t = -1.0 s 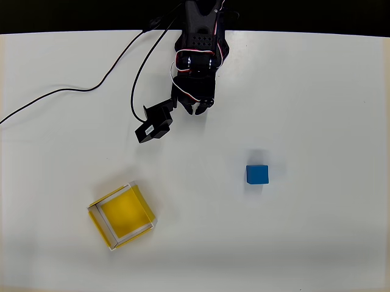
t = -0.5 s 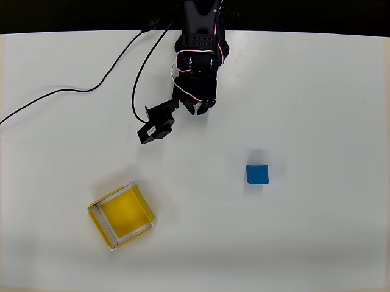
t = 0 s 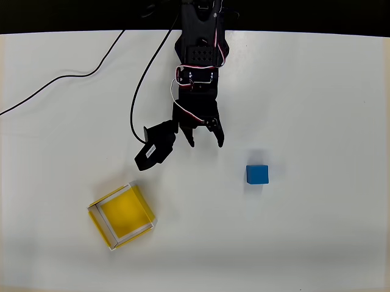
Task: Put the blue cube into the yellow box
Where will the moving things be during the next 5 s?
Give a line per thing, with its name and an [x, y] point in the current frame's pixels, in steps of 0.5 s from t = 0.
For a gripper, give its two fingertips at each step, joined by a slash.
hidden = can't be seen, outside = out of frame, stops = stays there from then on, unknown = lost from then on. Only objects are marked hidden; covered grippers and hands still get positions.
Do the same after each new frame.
blue cube: [257, 175] [257, 175] [257, 175] [257, 175] [257, 175] [257, 181] [252, 187] [217, 206] [164, 219] [112, 214] [96, 215]
gripper: [194, 147]/[216, 148] [216, 178]/[253, 174] [240, 179]/[276, 168] [236, 177]/[271, 167] [240, 185]/[274, 176] [245, 188]/[272, 180] [244, 191]/[259, 186] [211, 213]/[227, 210] [147, 224]/[164, 227] [82, 210]/[97, 220] [86, 213]/[101, 222]

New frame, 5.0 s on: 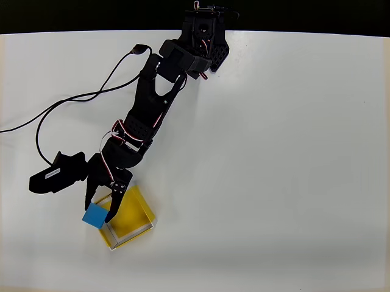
blue cube: [96, 215] [110, 223] [115, 226] stops
gripper: [86, 213]/[101, 222] [101, 222]/[116, 230] [103, 219]/[125, 231] [147, 219]/[156, 221] [193, 169]/[195, 169] [192, 147]/[192, 147] [194, 114]/[194, 114] stops

